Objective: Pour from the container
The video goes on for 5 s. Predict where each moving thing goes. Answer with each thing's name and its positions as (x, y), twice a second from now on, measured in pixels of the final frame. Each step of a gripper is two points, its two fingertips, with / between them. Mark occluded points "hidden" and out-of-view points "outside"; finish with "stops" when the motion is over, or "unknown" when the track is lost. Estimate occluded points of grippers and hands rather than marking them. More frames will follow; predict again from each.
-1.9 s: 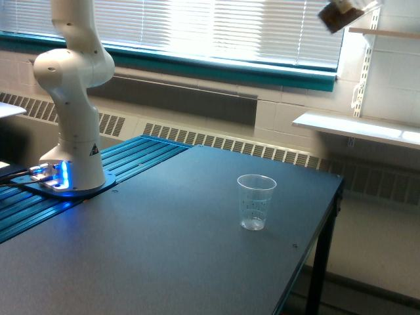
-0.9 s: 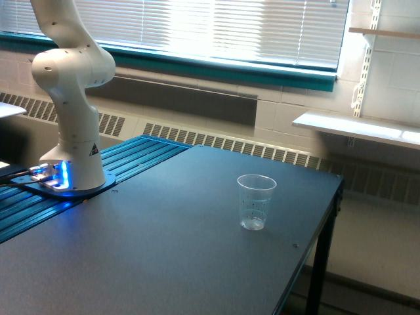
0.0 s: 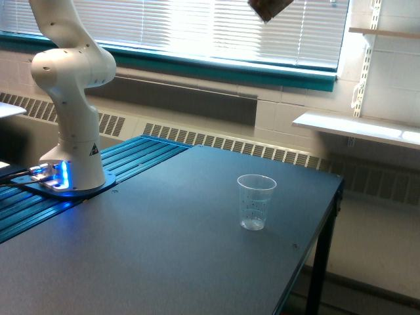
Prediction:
clear plastic container: (278, 0) (266, 18) (250, 42) (246, 63) (242, 83) (239, 96) (236, 109) (231, 116) (225, 122) (222, 128) (223, 131)
brown food pieces: (269, 6) (256, 28) (240, 54) (236, 75) (232, 94) (228, 107) (225, 119) (220, 126) (215, 131) (212, 136) (214, 139)
gripper: outside (259, 24)/(259, 25) (246, 48)/(247, 49) (242, 69)/(242, 70) (239, 91)/(239, 91) (235, 105)/(235, 106) (233, 115)/(234, 116) (230, 121)/(230, 122) (223, 127)/(223, 128) (219, 132)/(219, 132) (221, 134)/(222, 134)

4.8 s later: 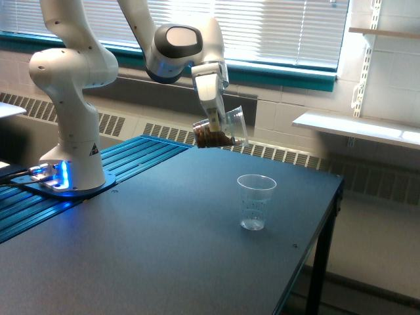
clear plastic container: (221, 130) (226, 133) (226, 138) (225, 141) (227, 143) (228, 144) (229, 146) (231, 146) (228, 147) (226, 145) (227, 143)
brown food pieces: (212, 138) (217, 140) (218, 146) (218, 149) (219, 150) (221, 151) (222, 152) stops
gripper: (219, 133)/(220, 134) (224, 136)/(224, 136) (224, 141)/(225, 142) (223, 144)/(223, 145) (225, 145)/(225, 146) (225, 147)/(225, 148) (225, 148)/(225, 149) (228, 147)/(228, 148) (225, 149)/(225, 150) (224, 147)/(224, 148) (224, 144)/(224, 146)

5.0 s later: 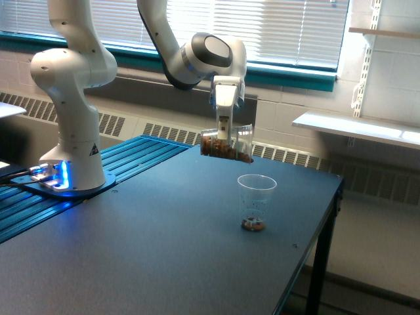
clear plastic container: (227, 143) (229, 140) (229, 140) (229, 140) (229, 140) (230, 138) (230, 137) (230, 136) (230, 135) (232, 133) (233, 133)
brown food pieces: (224, 152) (226, 149) (226, 149) (228, 152) (235, 170) (243, 189) (249, 204) (254, 215) stops
gripper: (224, 144)/(224, 146) (226, 142)/(226, 143) (225, 141)/(225, 143) (225, 140)/(225, 142) (226, 141)/(226, 142) (226, 139)/(225, 141) (227, 137)/(227, 139) (226, 137)/(226, 138) (226, 135)/(226, 137) (228, 134)/(227, 135) (229, 132)/(229, 134)

